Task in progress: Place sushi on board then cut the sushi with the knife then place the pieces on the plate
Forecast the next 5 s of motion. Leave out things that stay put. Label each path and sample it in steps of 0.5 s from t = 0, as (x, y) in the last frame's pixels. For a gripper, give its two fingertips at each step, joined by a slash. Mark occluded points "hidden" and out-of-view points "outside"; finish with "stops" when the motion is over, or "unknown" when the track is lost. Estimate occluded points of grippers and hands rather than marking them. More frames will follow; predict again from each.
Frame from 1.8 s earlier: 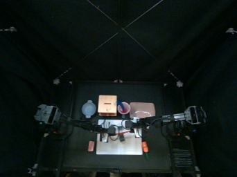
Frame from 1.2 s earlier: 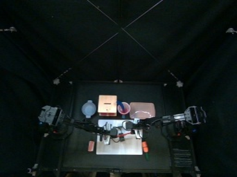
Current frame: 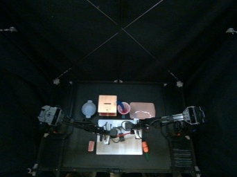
red knife: (123, 135) (123, 134) (123, 134) (123, 135) (123, 136) (123, 136) (123, 138) (124, 139) (124, 140) (124, 141) (124, 143)
green sushi piece 4: (122, 140) (122, 140) (122, 140) (122, 140) (122, 141) (123, 143) (123, 143) (123, 143) (123, 143) (123, 144) (123, 146)
left gripper: (117, 137)/(117, 135) (117, 137)/(117, 135) (117, 136)/(117, 135) (117, 137)/(118, 135) (118, 137)/(118, 136) (118, 138)/(118, 137) (117, 140)/(117, 138) (118, 141)/(118, 140) (118, 142)/(118, 140) (118, 143)/(118, 141) (118, 144)/(118, 143)
right gripper: (130, 134)/(130, 132) (131, 134)/(130, 132) (131, 133)/(130, 132) (130, 134)/(130, 133) (130, 136)/(129, 134) (130, 136)/(130, 135) (131, 137)/(130, 135) (131, 138)/(131, 137) (131, 139)/(131, 137) (131, 140)/(130, 139) (131, 143)/(131, 141)

